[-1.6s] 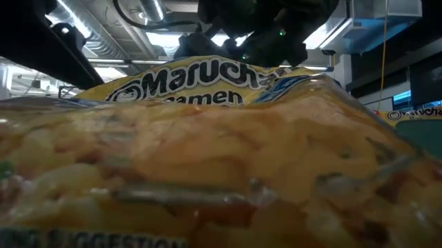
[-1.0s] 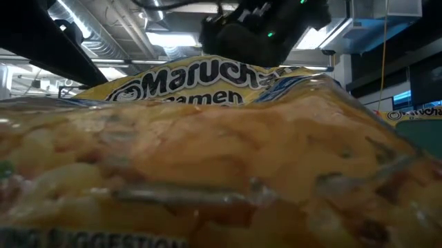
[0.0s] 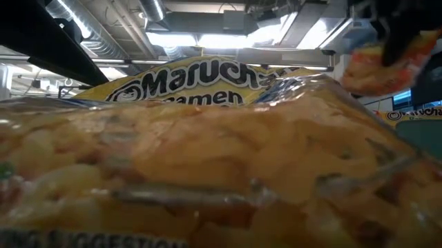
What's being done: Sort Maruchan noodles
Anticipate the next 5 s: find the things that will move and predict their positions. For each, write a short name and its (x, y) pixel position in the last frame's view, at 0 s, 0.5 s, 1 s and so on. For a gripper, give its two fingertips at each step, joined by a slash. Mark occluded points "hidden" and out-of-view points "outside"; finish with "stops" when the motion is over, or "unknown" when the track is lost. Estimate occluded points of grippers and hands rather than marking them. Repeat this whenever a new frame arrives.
orange ramen packet: (389, 64) (410, 101) (423, 127) (424, 134) stops
robot's left gripper: (104, 83)/(87, 72) (104, 83)/(88, 72) (107, 84)/(92, 73) (109, 85)/(95, 75) (141, 91)/(135, 83) (191, 82)/(193, 77) (219, 71)/(225, 61) (216, 74)/(223, 65) (217, 73)/(224, 64) (217, 73)/(224, 64) (221, 70)/(225, 53)
robot's right gripper: (387, 67)/(382, 66) (432, 108)/(423, 105) (441, 129)/(433, 126) outside/(421, 103) (322, 92)/(312, 89) (269, 69)/(263, 78) (228, 48)/(228, 61) (217, 58)/(222, 69) (268, 115)/(270, 117) (264, 150)/(269, 148) (260, 147)/(262, 147)

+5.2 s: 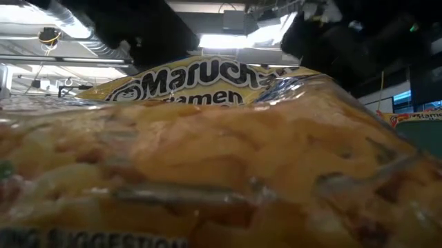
blue soy sauce ramen packet: (211, 158) (211, 159) (213, 161) (212, 162) (211, 167) (211, 167) (225, 154) (235, 131) (231, 132) (233, 131) (240, 130)
robot's left gripper: (201, 73)/(191, 45) (163, 117)/(132, 83) (151, 127)/(108, 92) (146, 122)/(117, 103) (135, 113)/(134, 113) (149, 113)/(149, 113) (171, 78)/(171, 78) (190, 64)/(190, 64) (189, 64)/(189, 64) (191, 65)/(191, 65) (197, 59)/(197, 59)
robot's right gripper: (262, 121)/(261, 128) (319, 64)/(296, 88) (314, 59)/(295, 82) (314, 59)/(295, 82) (315, 59)/(295, 82) (309, 58)/(292, 86) (318, 31)/(290, 82) (260, 24)/(253, 90) (213, 49)/(232, 110) (213, 42)/(238, 116) (191, 89)/(219, 137)

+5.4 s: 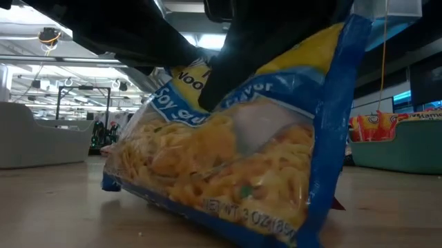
blue soy sauce ramen packet: (239, 134) (241, 118) (281, 65) (383, 0) hidden hidden hidden hidden hidden hidden hidden
robot's left gripper: (198, 59)/(198, 59) (199, 57)/(195, 49) outside outside outside outside outside outside outside outside outside
robot's right gripper: (205, 111)/(211, 124) (209, 116)/(210, 119) (266, 40)/(265, 44) outside outside outside outside outside outside outside outside

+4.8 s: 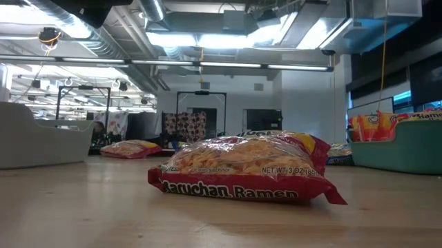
robot's left gripper: outside outside outside outside outside (180, 35)/(172, 11) (192, 98)/(201, 93) (187, 133)/(198, 131) (187, 160)/(195, 155) (201, 156)/(202, 156) (208, 135)/(208, 135)
robot's right gripper: outside outside outside outside outside outside (387, 46)/(379, 51) (321, 98)/(319, 100) (304, 93)/(304, 97) (302, 99)/(302, 102) (292, 99)/(294, 103)

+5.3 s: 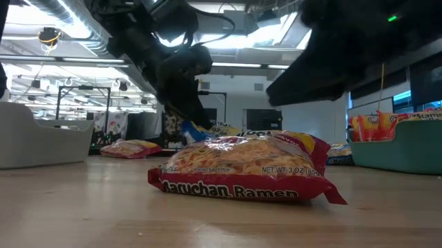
blue soy sauce ramen packet: (215, 142) (218, 138) (220, 136) (225, 132) (229, 130) (232, 129) (250, 93) (261, 33) (256, 26) (242, 24) (234, 27)
robot's left gripper: (210, 129)/(210, 129) (210, 119)/(210, 119) (212, 116)/(212, 116) (219, 103)/(219, 103) (220, 102)/(220, 102) (227, 97)/(227, 94) (207, 44)/(205, 31) (193, 29)/(189, 12) (220, 40)/(220, 18) (223, 41)/(223, 20) (225, 34)/(225, 17)
robot's right gripper: (266, 96)/(270, 104) (245, 124)/(256, 126) (253, 134)/(261, 135) (250, 138)/(249, 139) (239, 142)/(234, 147) (238, 144)/(236, 146) (252, 108)/(250, 110) (260, 44)/(258, 50) (254, 33)/(252, 41) (241, 26)/(239, 35) (228, 20)/(226, 28)

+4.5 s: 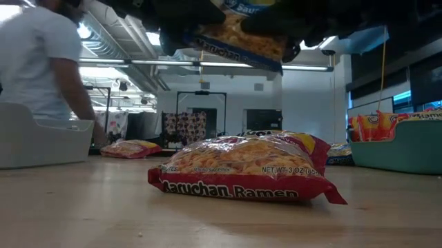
blue soy sauce ramen packet: (242, 24) (234, 27) (227, 30) (220, 33) (218, 50) (218, 57) (216, 57) (215, 58) (318, 10) hidden hidden
robot's left gripper: (223, 41)/(223, 20) (225, 34)/(225, 17) (225, 27)/(224, 19) (209, 42)/(208, 35) (206, 62)/(205, 56) (209, 71)/(208, 65) (208, 71)/(207, 65) (196, 66)/(190, 54) (152, 19)/outside (148, 31)/(133, 16) (154, 20)/(140, 3)
robot's right gripper: (241, 26)/(239, 35) (228, 20)/(226, 28) (230, 3)/(225, 23) (301, 35)/(283, 66) outside/(244, 4) (213, 36)/(212, 58) (211, 61)/(211, 70) (214, 68)/(213, 72) (324, 17)/(314, 31) outside outside

